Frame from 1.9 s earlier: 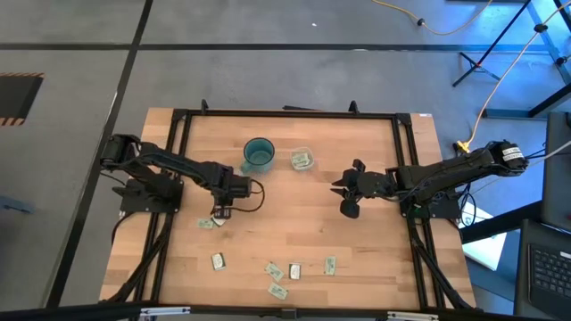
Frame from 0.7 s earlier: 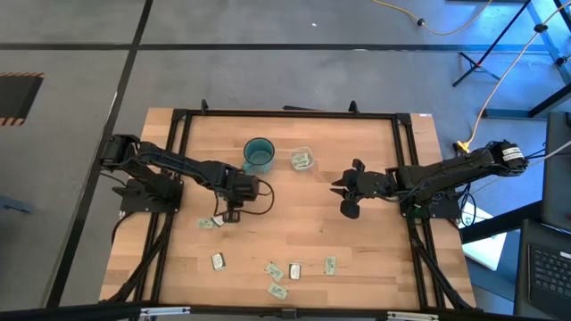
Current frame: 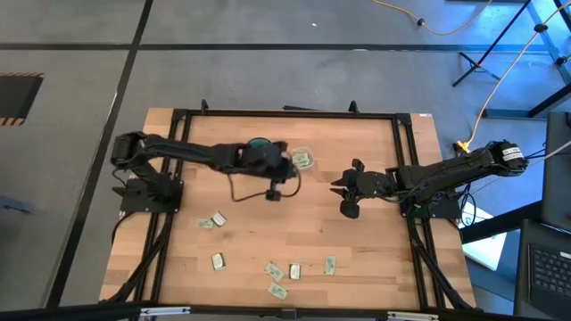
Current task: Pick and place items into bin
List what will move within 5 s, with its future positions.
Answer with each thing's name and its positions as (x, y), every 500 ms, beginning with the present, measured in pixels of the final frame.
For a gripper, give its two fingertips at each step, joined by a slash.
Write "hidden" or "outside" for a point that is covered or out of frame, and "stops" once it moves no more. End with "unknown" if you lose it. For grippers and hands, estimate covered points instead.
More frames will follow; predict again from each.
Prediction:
robot's left gripper: (296, 174)/(296, 174) (303, 156)/(303, 156) (303, 159)/(303, 160) (299, 156)/(299, 161) (248, 203)/(247, 207) (223, 216)/(223, 220) (222, 219)/(222, 222) (220, 219)/(220, 220) (248, 218)/(248, 218) (292, 168)/(292, 168) (303, 151)/(303, 151)

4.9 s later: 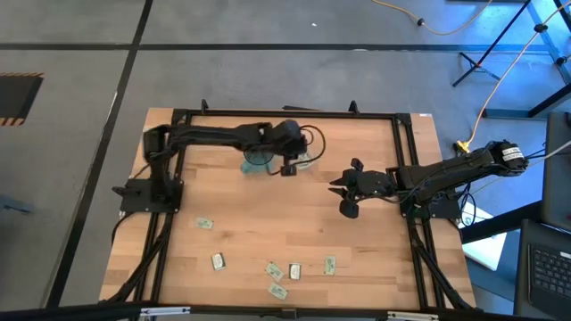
robot's left gripper: (302, 151)/(302, 151) (303, 156)/(303, 157) (304, 153)/(304, 157) (290, 161)/(289, 165) (242, 199)/(241, 205) (213, 217)/(213, 221) (210, 222)/(210, 226) (209, 224)/(209, 225) (240, 224)/(239, 225) (285, 177)/(285, 178) (305, 154)/(305, 154)

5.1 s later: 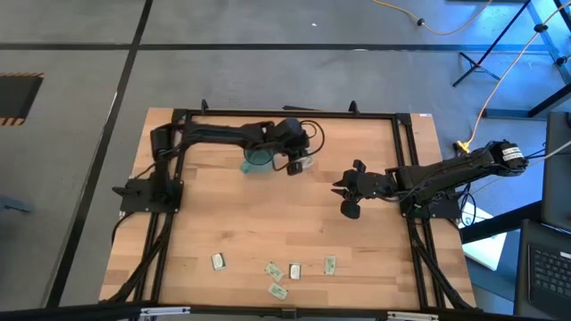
robot's left gripper: (306, 152)/(306, 153) (304, 155)/(304, 156) (302, 164)/(302, 168) (256, 206)/(254, 211) (226, 237)/(225, 242) (220, 255)/(219, 260) (220, 256)/(219, 260) (219, 258)/(219, 258) (243, 249)/(243, 249) (292, 171)/(292, 171) (297, 152)/(297, 152)

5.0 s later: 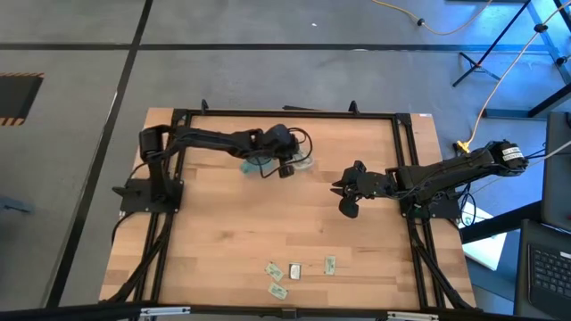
robot's left gripper: (297, 152)/(297, 152) (299, 152)/(299, 152) (299, 154)/(299, 154) (306, 148)/(306, 153) (288, 177)/(288, 179) (252, 187)/(252, 190) (244, 188)/(244, 191) stops
robot's right gripper: (331, 190)/(332, 186) (331, 190)/(332, 186) (330, 192)/(331, 188) (329, 192)/(331, 188) (320, 202)/(321, 197) (308, 223)/(307, 217) (320, 259)/(320, 254) (332, 269)/(333, 263) (331, 268)/(331, 265) (328, 249)/(328, 249) (311, 180)/(311, 180)

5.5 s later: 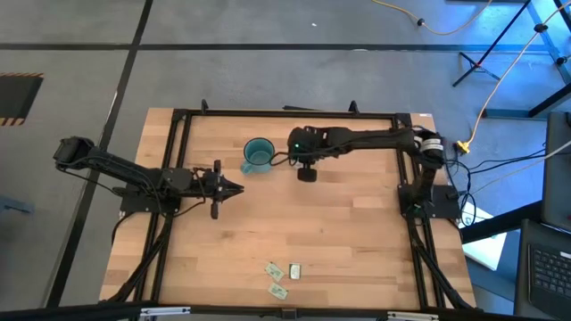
robot's right gripper: (300, 157)/(300, 157) (303, 159)/(303, 158) (302, 156)/(303, 150) (297, 216)/(294, 209) (295, 263)/(293, 258) (294, 273)/(292, 269) (296, 273)/(294, 270) (295, 261)/(295, 261) (296, 177)/(296, 177) (299, 150)/(299, 150) (301, 156)/(301, 156)

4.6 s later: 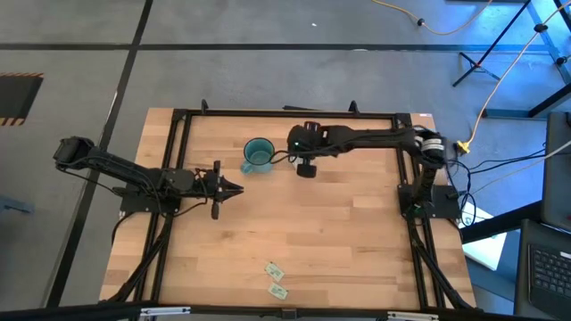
small green packet: (274, 271) (274, 271) (274, 271) (274, 271) (274, 271) (274, 271) (274, 271) (272, 270) (285, 224) (302, 167) (304, 156)
robot's left gripper: (244, 188)/(244, 191) (244, 188)/(244, 191) (244, 188)/(244, 191) (243, 197)/(243, 200) (261, 219)/(259, 224) (273, 261)/(271, 264) (275, 267)/(273, 271) (273, 268)/(273, 269) (290, 223)/(290, 223) (302, 156)/(302, 156) (303, 155)/(303, 155)
robot's right gripper: (300, 150)/(300, 150) (300, 157)/(301, 156) (299, 152)/(301, 147) (314, 187)/(315, 181) (326, 203)/(326, 197) stops

